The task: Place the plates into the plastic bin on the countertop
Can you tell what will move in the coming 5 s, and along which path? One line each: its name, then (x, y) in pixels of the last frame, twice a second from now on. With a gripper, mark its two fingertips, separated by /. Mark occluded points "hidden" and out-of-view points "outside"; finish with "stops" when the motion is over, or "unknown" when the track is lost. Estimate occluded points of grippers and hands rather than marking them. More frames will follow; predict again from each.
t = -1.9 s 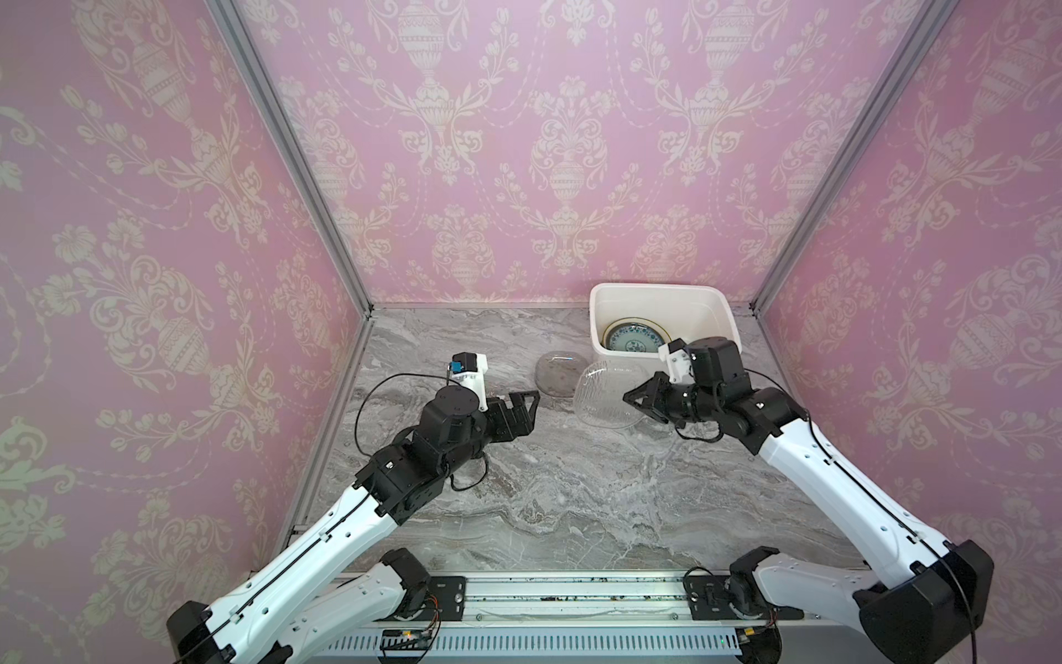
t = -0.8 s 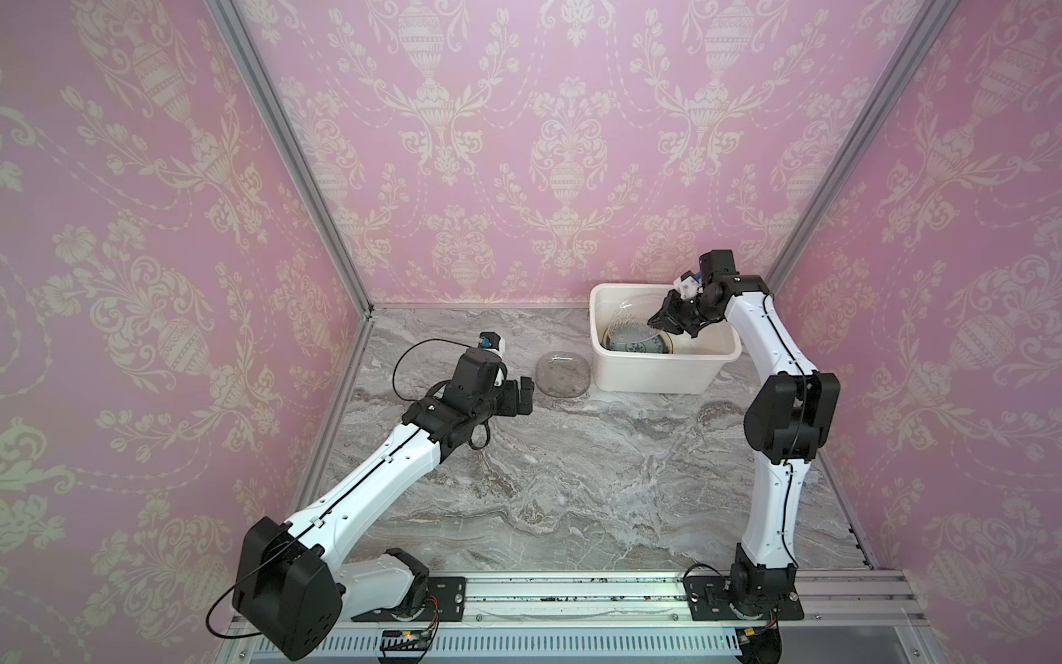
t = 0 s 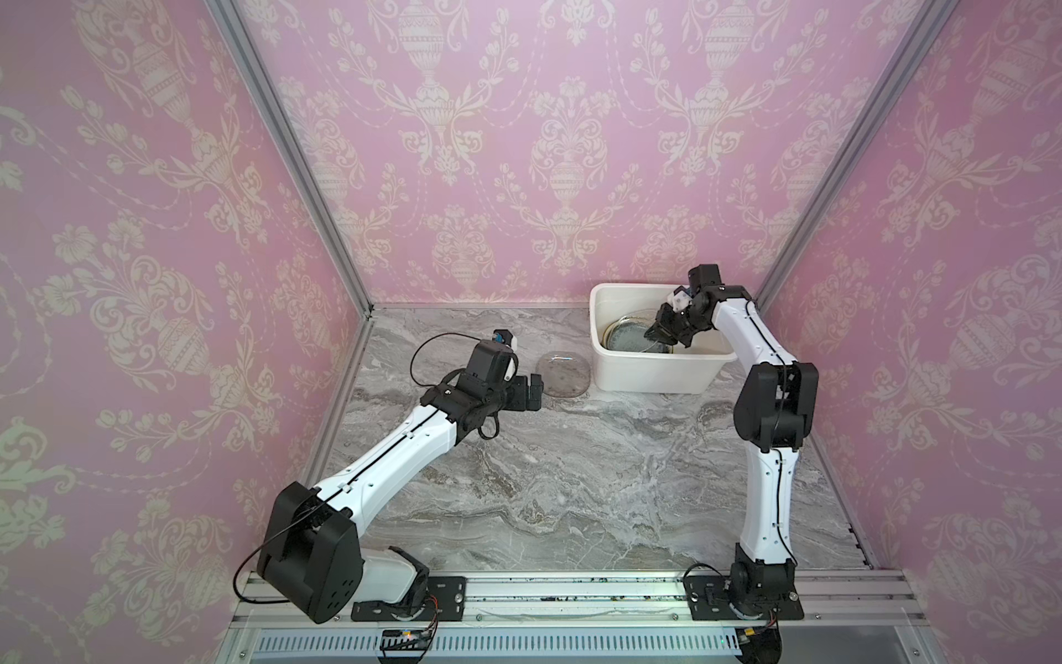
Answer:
robot's left gripper: (501, 384)/(542, 386) (500, 384)/(541, 386) (501, 382)/(542, 384) (501, 380)/(542, 381) (481, 378)/(524, 375) (464, 398)/(506, 391) (485, 416)/(524, 406) (500, 398)/(533, 387) (518, 388)/(541, 379) (529, 377)/(540, 373) (536, 385)/(537, 385)
robot's right gripper: (647, 335)/(650, 337) (650, 335)/(659, 342) (652, 341)/(670, 350) (649, 335)/(673, 344) (667, 299)/(709, 306) (691, 334)/(724, 347) (670, 403)/(689, 422) (644, 440)/(664, 464) (633, 440)/(654, 464) stops

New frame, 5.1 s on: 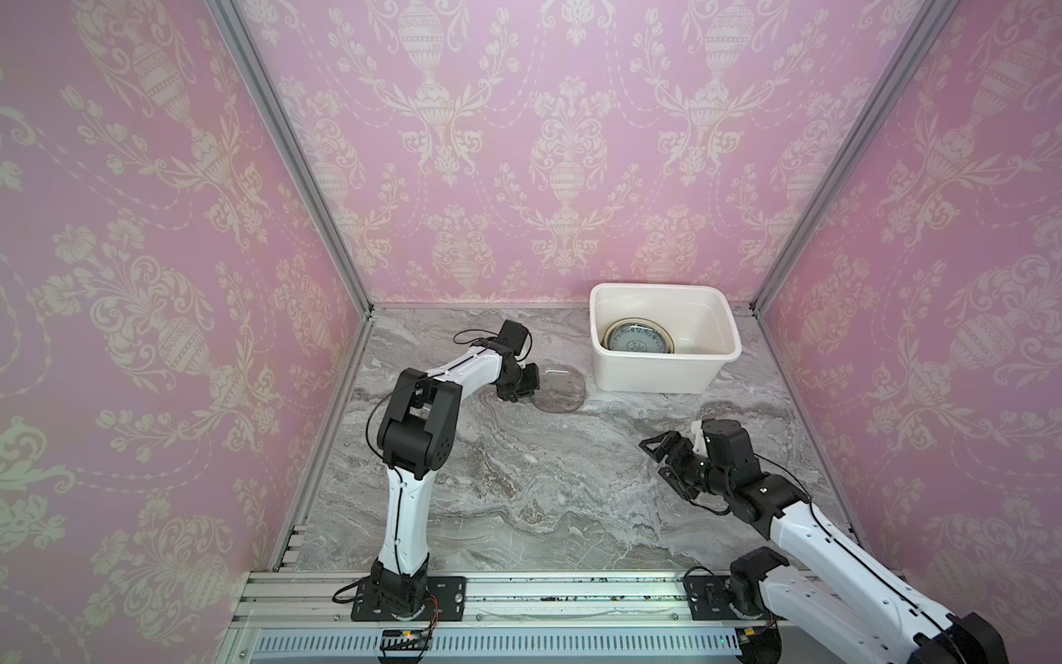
smoky brown glass plate: (558, 388) (561, 432) (567, 454) (574, 461) (577, 460) (579, 458) (596, 420) (616, 372) (637, 324) (634, 320) (629, 316)
robot's left gripper: (531, 393)/(533, 392) (529, 440)/(530, 440) (536, 454)/(537, 454) (545, 461)/(546, 461) (549, 461)/(550, 461) (551, 461)/(552, 461) (547, 446)/(567, 442) (525, 374)/(559, 372) (519, 378)/(557, 375) (521, 373)/(557, 369) (512, 371)/(547, 365)
robot's right gripper: (641, 444)/(658, 470) (622, 452)/(639, 476) (594, 449)/(610, 470) (590, 452)/(601, 466) (591, 456)/(597, 464) (593, 455)/(595, 458) (601, 453)/(603, 455) (648, 367)/(650, 369) (654, 324)/(656, 327) (652, 323)/(653, 326) (643, 320)/(644, 324)

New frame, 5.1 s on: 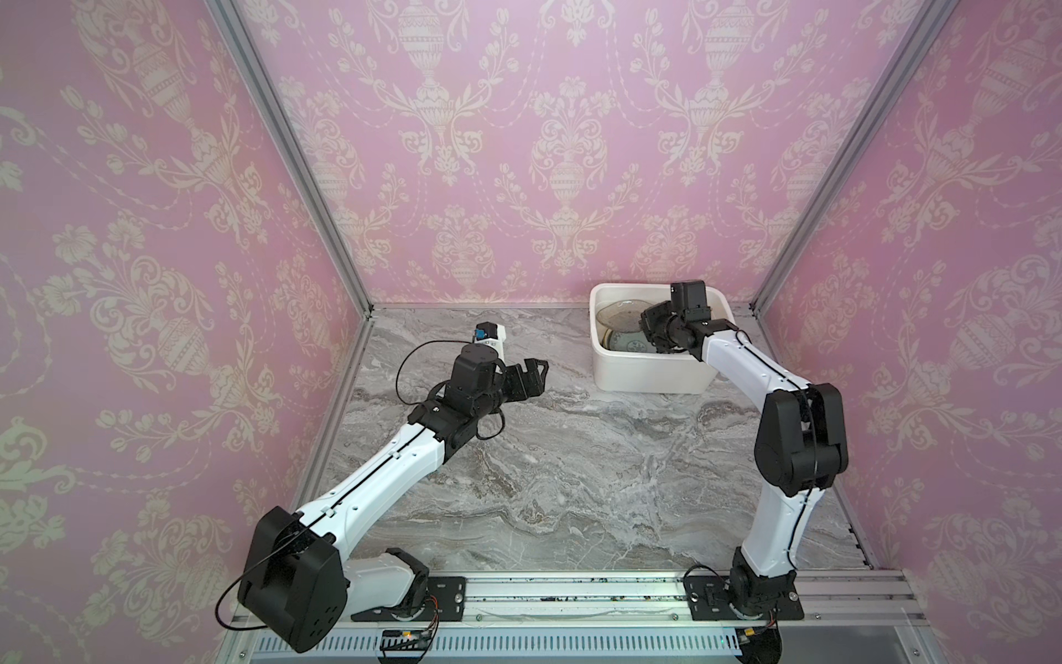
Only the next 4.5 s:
smoky brown glass plate: (627, 315) (629, 328) (631, 332) stops
robot's left gripper: (511, 371)/(546, 365) (512, 372)/(547, 366) (514, 368)/(549, 361) (516, 366)/(550, 360) (511, 366)/(546, 360) (457, 377)/(502, 372) (391, 423)/(442, 413) (366, 445)/(413, 429) (382, 425)/(425, 414) (397, 405)/(438, 398)
robot's right gripper: (642, 321)/(643, 325) (641, 332)/(643, 335) (643, 333)/(647, 338) (646, 330)/(658, 342) (656, 322)/(676, 335) (683, 311)/(708, 318) (697, 403)/(729, 404) (697, 423)/(730, 427) (687, 402)/(727, 406) (683, 393)/(724, 397)

